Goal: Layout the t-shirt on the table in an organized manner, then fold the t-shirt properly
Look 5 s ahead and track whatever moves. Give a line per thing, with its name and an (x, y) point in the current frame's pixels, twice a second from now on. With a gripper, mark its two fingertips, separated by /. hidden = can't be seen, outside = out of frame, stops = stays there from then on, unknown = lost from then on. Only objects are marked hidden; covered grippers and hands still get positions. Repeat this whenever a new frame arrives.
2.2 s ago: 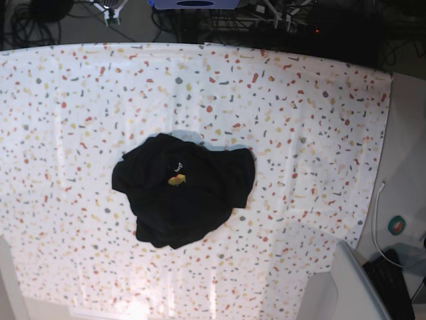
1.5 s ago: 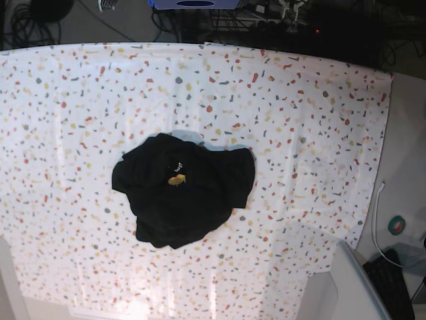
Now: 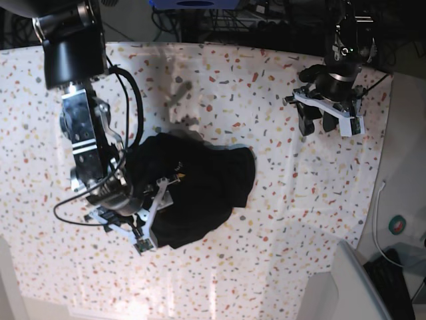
black t-shirt: (182, 188) (182, 183) (182, 177) (180, 172) (179, 187) (177, 200) (172, 202) (170, 200) (168, 199) (184, 226) (192, 279)
robot's left gripper: (325, 129)/(306, 133) (333, 127)/(314, 129) (313, 138)/(313, 138) (236, 166)/(236, 166) (352, 155)/(352, 155) (378, 125)/(378, 125) (357, 140)/(357, 140) (280, 201)/(243, 200) (233, 196)/(208, 195) (264, 230)/(262, 230) outside
robot's right gripper: (160, 211)/(133, 221) (194, 218)/(170, 228) (182, 166)/(181, 167) (165, 180)/(163, 181) (145, 311)/(143, 312) outside (102, 300)/(100, 300) (92, 284)/(90, 284) (94, 274)/(93, 275) (80, 263)/(78, 264) outside

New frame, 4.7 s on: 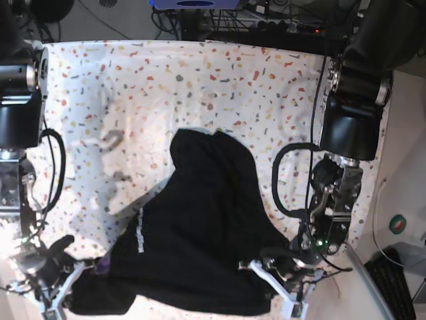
black t-shirt: (194, 245) (190, 302) (188, 256) (187, 210) (197, 195) (220, 182) (222, 181) (218, 176) (202, 164) (193, 181) (196, 202)
robot's left gripper: (265, 290)/(263, 290) outside (275, 183)/(273, 183) (303, 147)/(295, 147) (326, 169)/(324, 170) (359, 132)/(358, 133) (360, 115)/(347, 123) (378, 108)/(360, 115) (340, 156)/(340, 156) (307, 181)/(307, 181) (294, 244)/(293, 244)
robot's right gripper: (69, 305)/(67, 305) outside (72, 181)/(71, 181) (98, 131)/(75, 137) (62, 165)/(62, 165) (98, 158)/(97, 158) (146, 152)/(145, 152) (113, 161)/(113, 161) (98, 172)/(98, 172) (103, 172)/(103, 172) (102, 198)/(102, 198)

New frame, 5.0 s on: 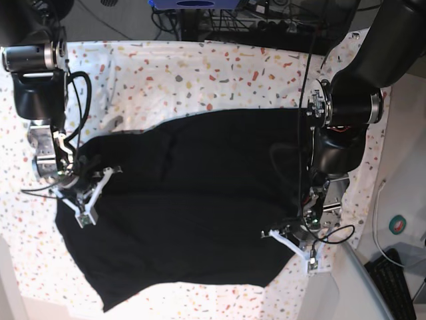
black t-shirt: (196, 202) (197, 202) (196, 202) (196, 202) (195, 201) (194, 198) (193, 193) (191, 190) (191, 190) (202, 186) (205, 185)
robot's left gripper: (294, 244)/(293, 244) (332, 205)/(330, 206) (361, 128)/(347, 134) (368, 121)/(345, 130) (369, 121)/(346, 130) (374, 129)/(350, 136) (353, 101)/(332, 112) (346, 112)/(327, 124) (342, 127)/(341, 128) (366, 144)/(366, 144) (364, 138)/(364, 139)
robot's right gripper: (102, 198)/(102, 198) (116, 192)/(104, 195) (163, 170)/(143, 180) (169, 177)/(144, 186) (155, 179)/(153, 179) (136, 140)/(134, 140) (135, 117)/(133, 117) (148, 109)/(122, 119) (62, 144)/(41, 137) (66, 130)/(46, 123) (88, 121)/(67, 115)

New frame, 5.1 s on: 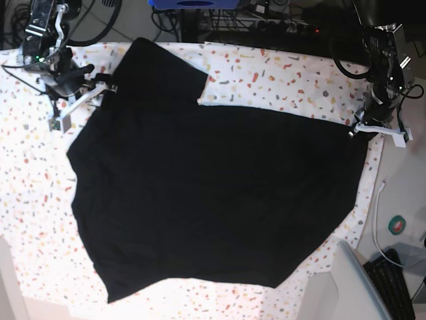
black t-shirt: (205, 185) (200, 179) (189, 199) (169, 257) (63, 301) (136, 244) (148, 212) (148, 211) (148, 210) (151, 203) (157, 181)
robot's left gripper: (365, 138)/(365, 138) (364, 136)/(363, 136) (343, 147)/(342, 147) (302, 296)/(301, 296) outside (276, 247)/(275, 247) (285, 163)/(285, 163) (292, 163)/(291, 163) (291, 161)/(290, 161) (294, 150)/(293, 150) (319, 138)/(319, 138)
robot's right gripper: (100, 112)/(78, 107) (124, 105)/(103, 101) (81, 120)/(80, 120) (13, 258)/(12, 258) outside (29, 197)/(28, 197) (38, 148)/(37, 148) (30, 148)/(19, 144) (37, 127)/(20, 118) (41, 106)/(40, 105) (39, 85)/(38, 85)

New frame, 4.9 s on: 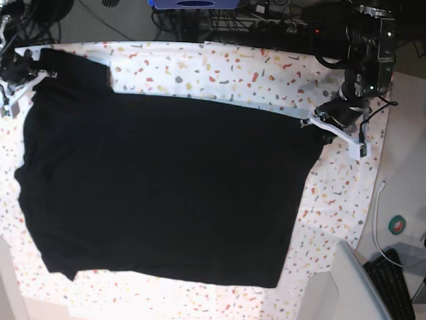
black t-shirt: (157, 180) (157, 185) (156, 191) (160, 206) (159, 207) (158, 208) (158, 208) (158, 208) (158, 208) (157, 208) (154, 206)
robot's left gripper: (319, 142)/(319, 143) (318, 136)/(317, 136) (306, 165)/(305, 165) (310, 176)/(309, 176) (308, 189)/(308, 189) (315, 196)/(294, 207) (333, 151)/(305, 173) (315, 162)/(289, 180) (311, 160)/(291, 175) (310, 168)/(290, 185) (302, 174)/(301, 175)
robot's right gripper: (39, 90)/(38, 90) (40, 99)/(39, 99) (30, 150)/(29, 149) (39, 176)/(39, 175) (34, 188)/(34, 187) (40, 195)/(25, 188) (29, 153)/(13, 141) (27, 144)/(19, 129) (41, 140)/(35, 122) (31, 153)/(30, 135) (27, 144)/(27, 142)

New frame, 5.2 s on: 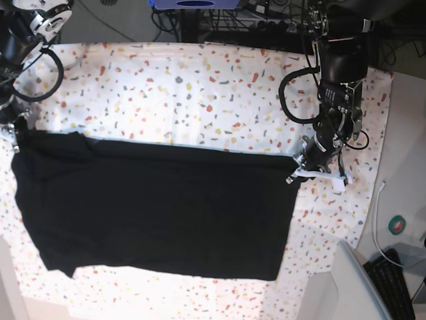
black t-shirt: (153, 205) (152, 202) (158, 173) (160, 160) (160, 156) stops
robot's left gripper: (301, 175)/(300, 175) (302, 171)/(302, 172) (315, 133)/(314, 134) (315, 122)/(314, 123) (314, 113)/(313, 114) (348, 106)/(333, 119) (357, 128)/(357, 128) (348, 119)/(348, 119) (358, 117)/(358, 117) stops
robot's right gripper: (21, 144)/(20, 142) (8, 149)/(7, 147) (23, 108)/(22, 106) (24, 96)/(24, 94) (24, 98)/(23, 96) (20, 97)/(15, 84) outside (59, 88)/(50, 76) (77, 88)/(67, 75) (74, 95)/(74, 95) (75, 147)/(74, 147)

